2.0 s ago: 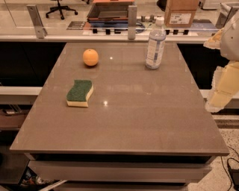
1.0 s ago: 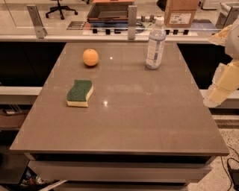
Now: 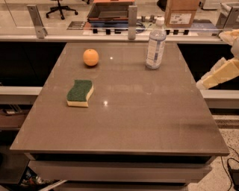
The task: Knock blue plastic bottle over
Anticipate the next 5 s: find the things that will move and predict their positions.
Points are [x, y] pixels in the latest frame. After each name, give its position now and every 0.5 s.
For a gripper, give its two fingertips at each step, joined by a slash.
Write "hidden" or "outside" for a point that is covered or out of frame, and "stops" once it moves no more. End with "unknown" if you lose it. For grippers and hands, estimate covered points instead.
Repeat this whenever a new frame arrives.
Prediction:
robot gripper with yellow fingers: [199, 85]/[220, 35] [191, 75]/[215, 33] [183, 68]/[210, 32] [175, 62]/[201, 31] [168, 56]/[193, 27] [161, 53]/[184, 29] [158, 53]/[181, 30] [153, 52]/[176, 30] [150, 53]/[172, 31] [149, 55]/[170, 35] [148, 54]/[167, 38]

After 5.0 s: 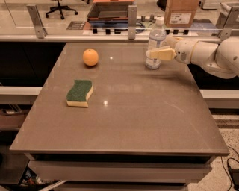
clear plastic bottle with blue label: [156, 45] [155, 45] [154, 45] [154, 45] [155, 45] [158, 43] [164, 42] [170, 40] [172, 43] [169, 50] [163, 58]
robot gripper with yellow fingers: [148, 54]/[167, 38] [148, 53]/[163, 40] [148, 51]/[159, 41] [148, 50]/[156, 42] [149, 49]/[157, 41] [151, 48]/[159, 39] [158, 47]/[164, 38] [162, 45]/[168, 37] [163, 49]/[168, 40] [161, 55]/[165, 46] [156, 64]/[159, 54]

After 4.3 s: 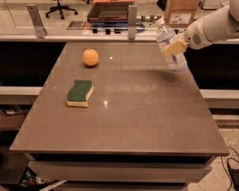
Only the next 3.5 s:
clear plastic bottle with blue label: [171, 47] [165, 55] [158, 64] [153, 69] [152, 69] stops
robot gripper with yellow fingers: [163, 53]/[167, 43] [157, 61]/[161, 52] [152, 70]/[155, 60] [147, 76]/[150, 66] [146, 76]/[149, 66] [145, 77]/[149, 66] [145, 81]/[149, 63] [144, 84]/[149, 61]

